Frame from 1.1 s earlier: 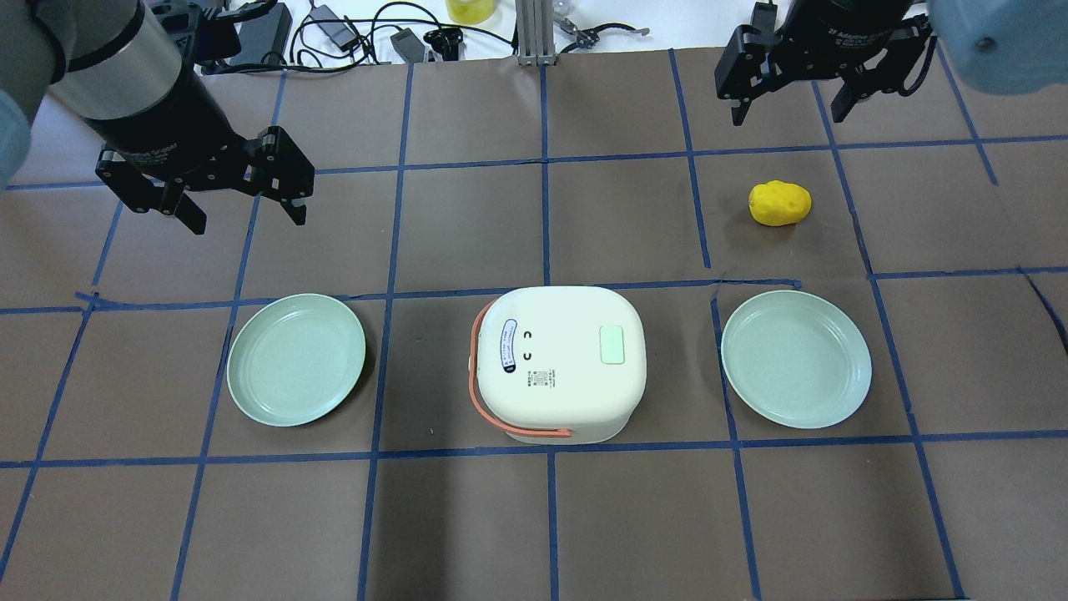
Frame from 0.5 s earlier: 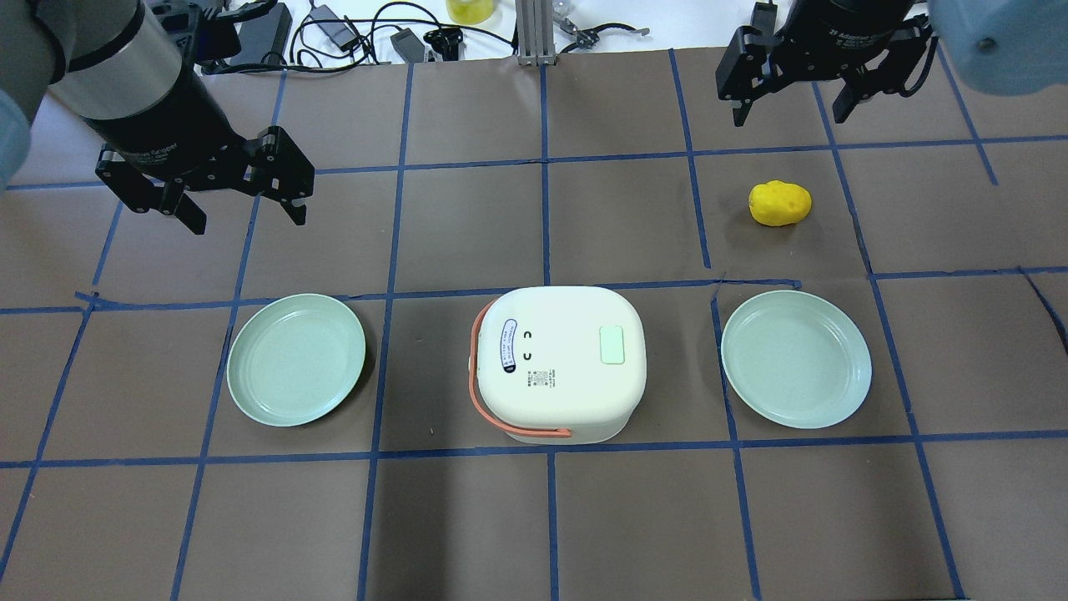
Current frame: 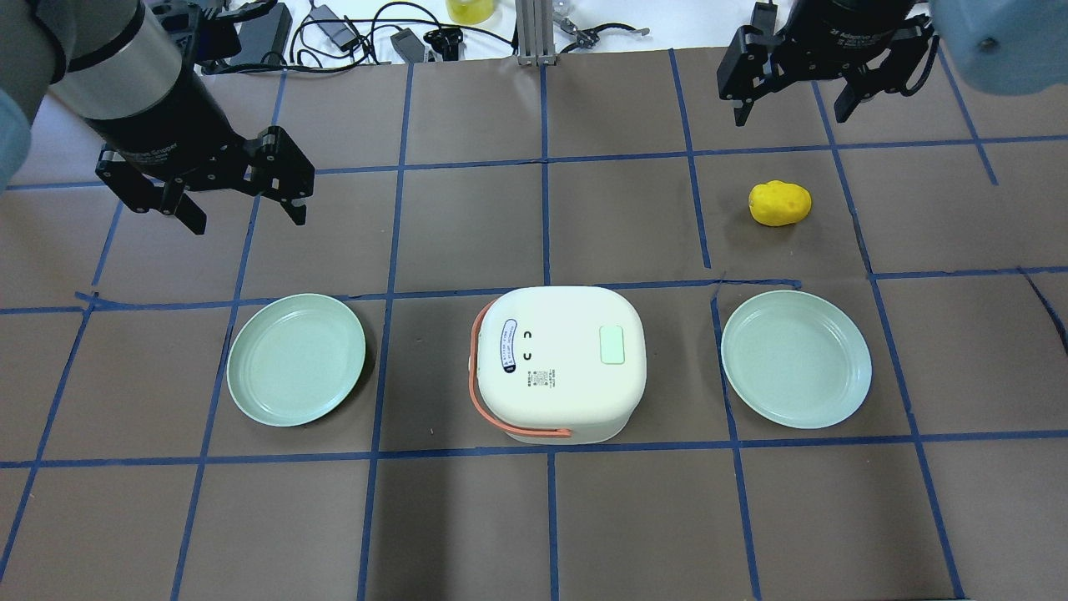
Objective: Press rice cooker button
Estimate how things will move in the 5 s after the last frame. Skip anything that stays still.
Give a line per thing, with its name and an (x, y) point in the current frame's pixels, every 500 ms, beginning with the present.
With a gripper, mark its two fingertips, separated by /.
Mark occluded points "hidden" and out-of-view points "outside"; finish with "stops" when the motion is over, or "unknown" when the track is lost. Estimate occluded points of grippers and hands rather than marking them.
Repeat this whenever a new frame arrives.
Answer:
robot's right gripper: (743, 117)/(835, 114) (744, 116)/(837, 113) (744, 119)/(837, 115) (751, 139)/(794, 138) (721, 173)/(727, 173) (649, 243)/(649, 243) (613, 307)/(614, 307) (610, 335)/(610, 335) (612, 343)/(613, 343) (612, 345)/(613, 345) (607, 328)/(617, 328)

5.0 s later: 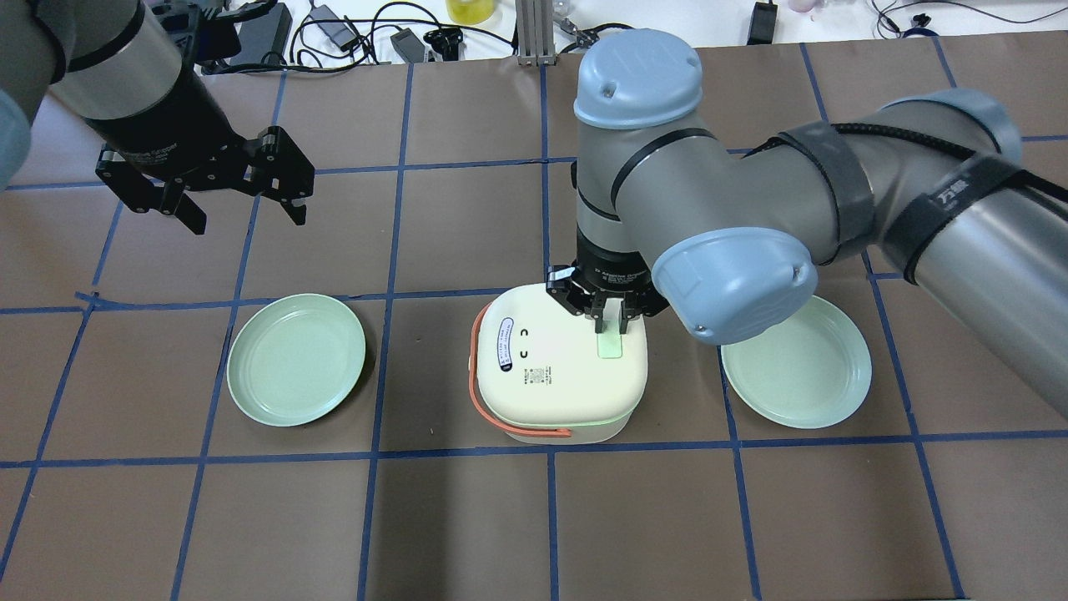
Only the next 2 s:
white rice cooker lid: (561, 352) (558, 343) (530, 335) (500, 328) (477, 322)
robot's right gripper: (608, 330)/(615, 330) (614, 251)/(685, 252) (712, 138)/(802, 135) (766, 91)/(859, 93) (765, 94)/(858, 95)

